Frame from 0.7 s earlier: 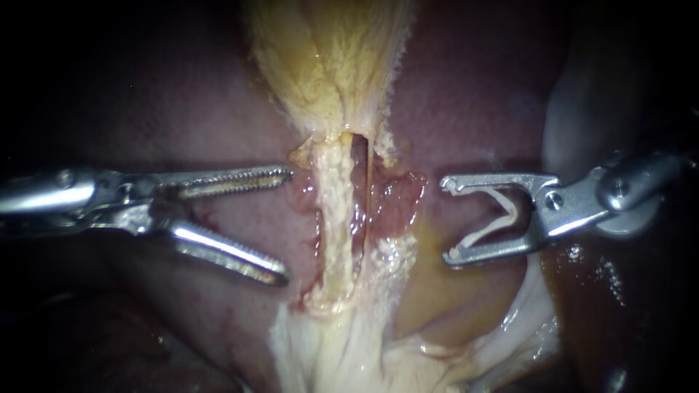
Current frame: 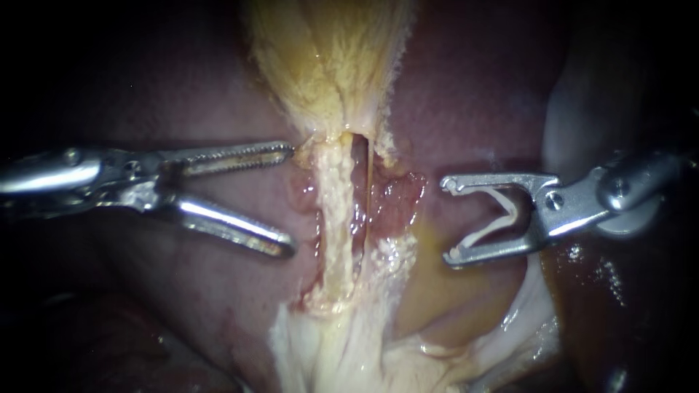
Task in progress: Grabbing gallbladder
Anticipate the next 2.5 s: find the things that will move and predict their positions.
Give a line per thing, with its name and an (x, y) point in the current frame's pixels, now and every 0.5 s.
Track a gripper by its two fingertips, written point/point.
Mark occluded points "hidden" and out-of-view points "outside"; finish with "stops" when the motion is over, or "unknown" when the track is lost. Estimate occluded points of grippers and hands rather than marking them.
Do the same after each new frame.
left gripper: (293, 150)/(294, 251) (315, 126)/(324, 209) (328, 143)/(329, 172) (308, 136)/(305, 152) (280, 121)/(275, 137) (263, 112)/(257, 128)

